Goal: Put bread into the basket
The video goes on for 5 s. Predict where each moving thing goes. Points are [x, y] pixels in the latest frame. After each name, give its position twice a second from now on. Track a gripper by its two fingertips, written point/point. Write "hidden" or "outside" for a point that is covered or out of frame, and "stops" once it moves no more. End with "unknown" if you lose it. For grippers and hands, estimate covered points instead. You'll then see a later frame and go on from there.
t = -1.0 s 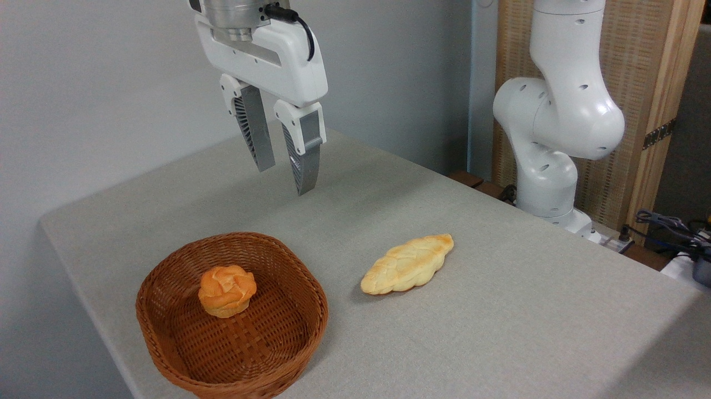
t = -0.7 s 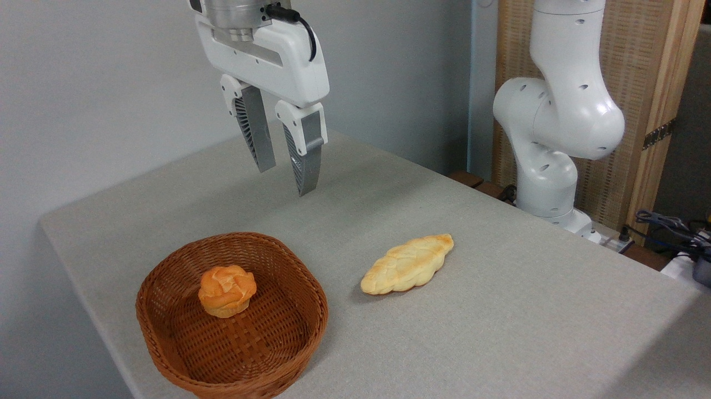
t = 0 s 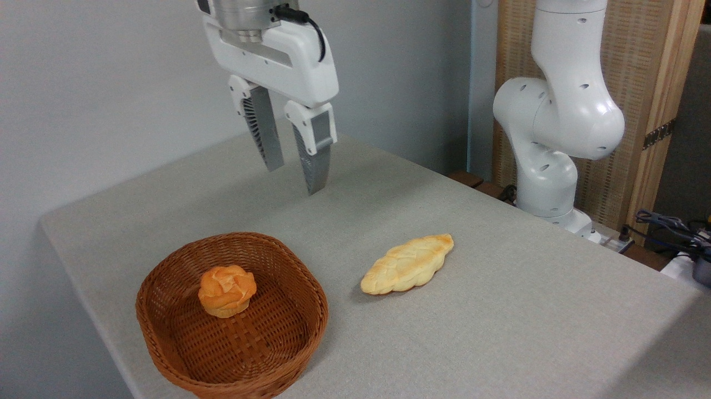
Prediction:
long pale braided bread: [408, 264] [408, 264] [408, 264] [408, 264] [408, 264] [409, 265] [411, 267] [376, 231] [315, 237] [232, 292] [221, 310]
white gripper with gray fingers: [276, 170]/[312, 194] [317, 186]/[353, 213] [349, 259]/[383, 287] [367, 257]/[401, 285] [385, 255]/[419, 283] [398, 255]/[429, 280] [403, 258]/[427, 276] [370, 221]/[392, 240] [312, 224]/[334, 245] [232, 278]/[255, 303] [217, 287]/[242, 316]

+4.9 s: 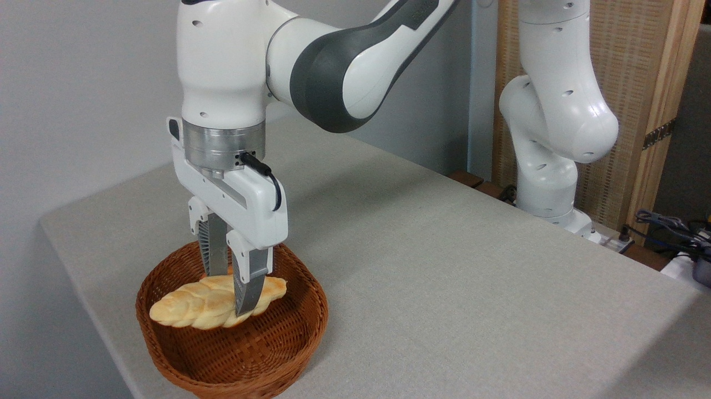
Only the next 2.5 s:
long pale braided bread: [217, 301] [240, 345] stops
white gripper with gray fingers: [218, 288]/[241, 316] [216, 283]/[247, 318] [260, 233]/[293, 265] [263, 197]/[299, 222] [264, 177]/[303, 199] [262, 181]/[304, 203]

